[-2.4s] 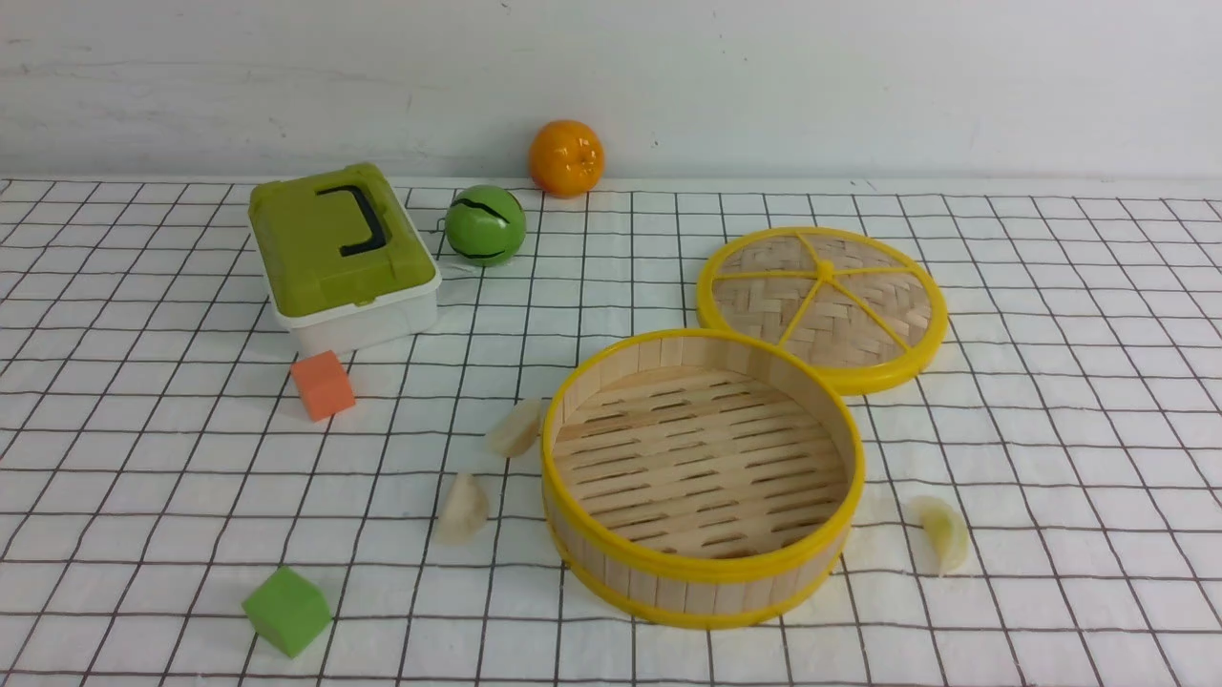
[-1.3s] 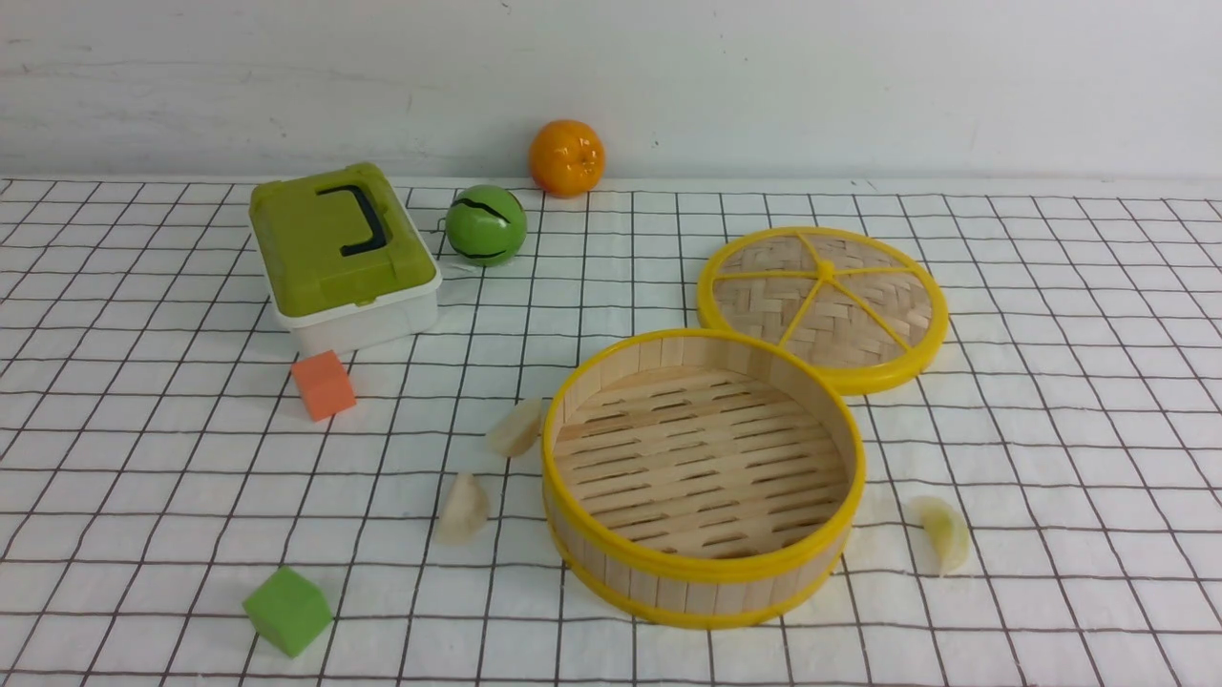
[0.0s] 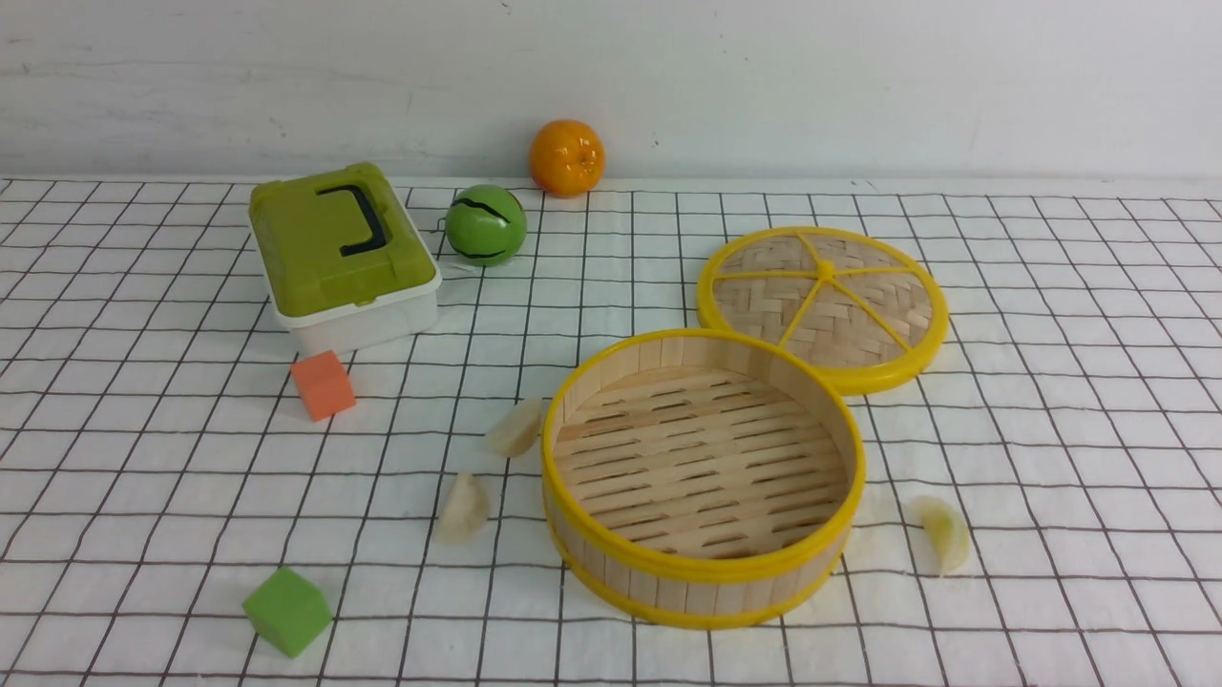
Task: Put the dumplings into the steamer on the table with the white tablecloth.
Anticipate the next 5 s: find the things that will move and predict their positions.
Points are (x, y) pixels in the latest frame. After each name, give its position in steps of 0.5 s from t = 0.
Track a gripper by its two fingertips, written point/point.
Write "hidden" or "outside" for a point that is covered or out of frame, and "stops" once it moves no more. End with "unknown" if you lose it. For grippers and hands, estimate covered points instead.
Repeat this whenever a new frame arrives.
white dumpling: (462, 508) (462, 508) (462, 508) (462, 508) (462, 508) (462, 508) (487, 498) (638, 420) (718, 414) (726, 427) (731, 435)
robot's left gripper: outside outside/(84, 668) (89, 668)/(94, 648) (58, 641)/(58, 641) (269, 503)/(292, 507) (390, 477)/(477, 493) (445, 507)/(475, 513) (525, 317)/(561, 323) (709, 405)/(742, 410) (717, 423)/(756, 429) (493, 210)/(576, 224)
robot's right gripper: outside outside outside outside outside (1210, 644)/(1212, 643) (1213, 644)/(1217, 642) (1206, 640)/(1211, 638) (1203, 642)/(1210, 639) (1200, 632)/(1209, 628) (1197, 632)/(1207, 628)

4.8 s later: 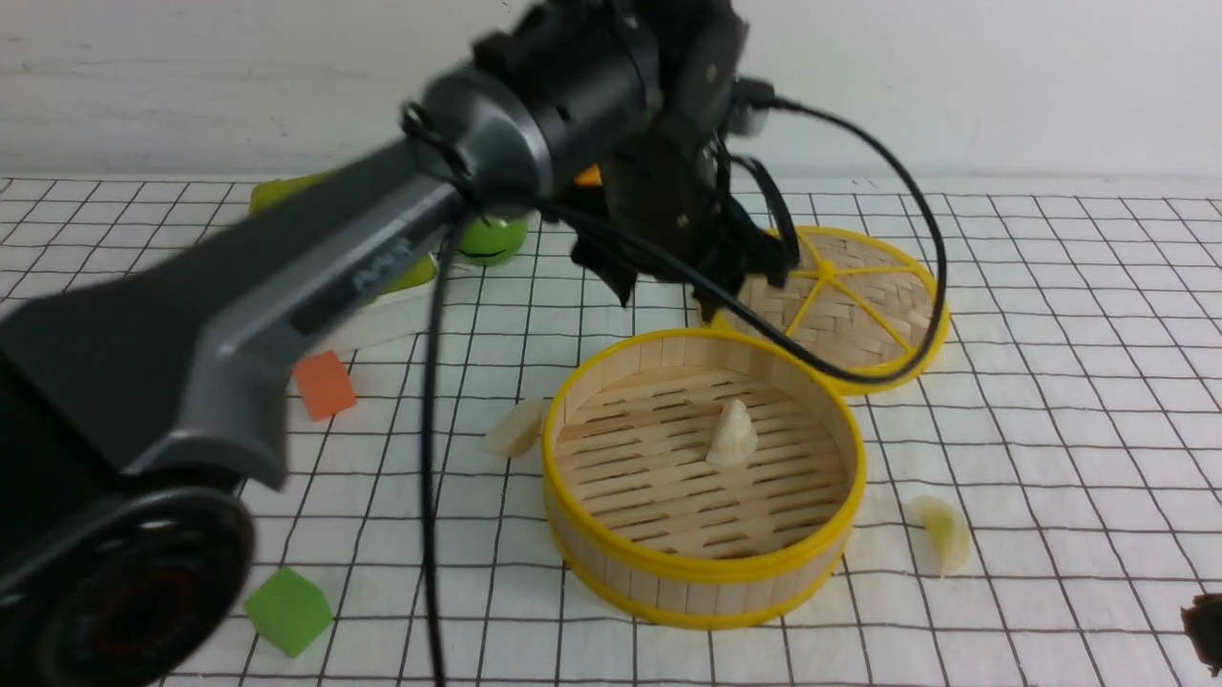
white dumpling: (514, 429) (514, 429) (514, 429) (514, 429) (550, 376) (633, 345) (674, 420) hidden (661, 429) stops
pale green dumpling: (939, 532) (939, 532) (939, 532) (939, 532) (939, 532) (939, 532) (939, 532) (939, 532) (941, 534) (944, 538) (960, 485)
robot's left gripper: (629, 280)/(703, 303) (368, 358)/(439, 375) (440, 398)/(495, 422) (499, 427)/(546, 445) (492, 402)/(522, 412) (669, 380)/(710, 384) (651, 427)/(691, 434) (603, 376)/(667, 392) (339, 397)/(356, 402) (219, 655)/(219, 655) (219, 650)/(219, 650)
robot's right gripper: (1199, 632)/(1209, 628) (1188, 631)/(1198, 627) (1187, 632)/(1198, 627) (1187, 634)/(1200, 628) (1190, 652)/(1204, 645) (1185, 631)/(1199, 624) (1184, 631)/(1200, 623) (1179, 600)/(1207, 593) (1020, 533)/(1100, 519) (936, 527)/(1001, 515) (949, 539)/(977, 531)

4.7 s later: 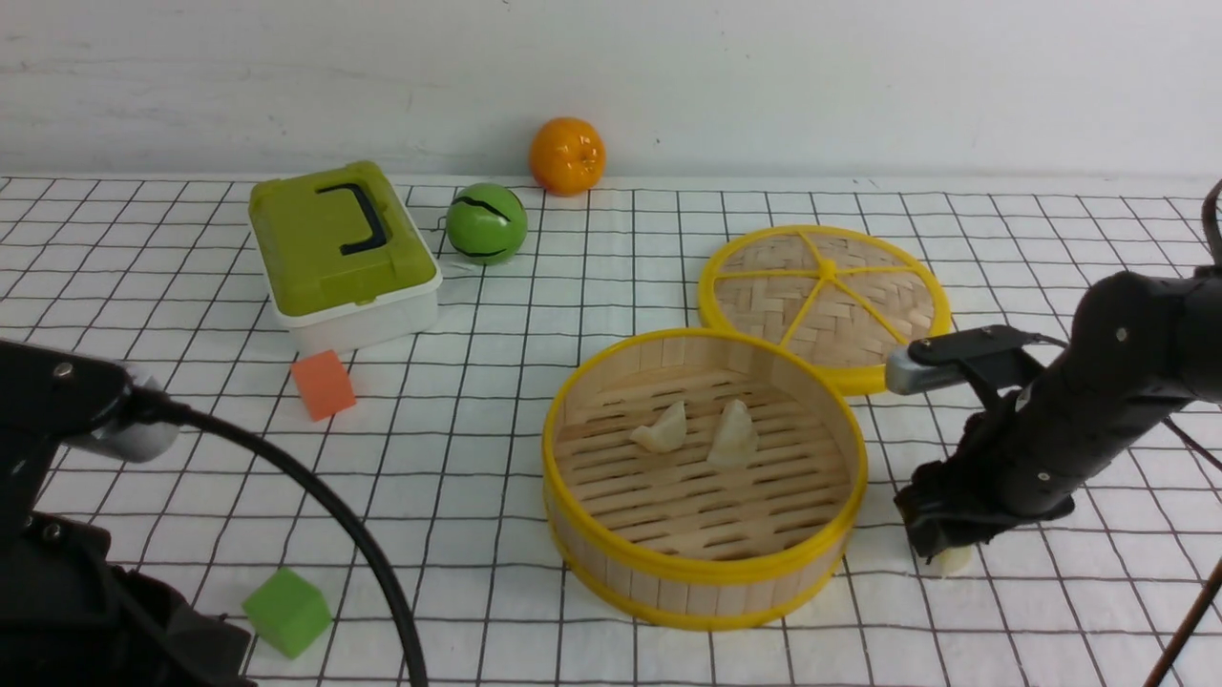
pale green dumpling: (945, 540) (970, 448) (706, 477) (698, 489) (689, 501) stops
robot's left gripper: (222, 649)/(222, 649) (151, 684)/(151, 684) outside outside outside outside outside outside outside outside outside
robot's right gripper: (914, 542)/(971, 526) (944, 449)/(973, 439) (692, 472)/(717, 456) (669, 498)/(728, 463) (933, 388)/(936, 387) (1118, 408)/(1119, 407) (1204, 498)/(1204, 498) outside outside stops

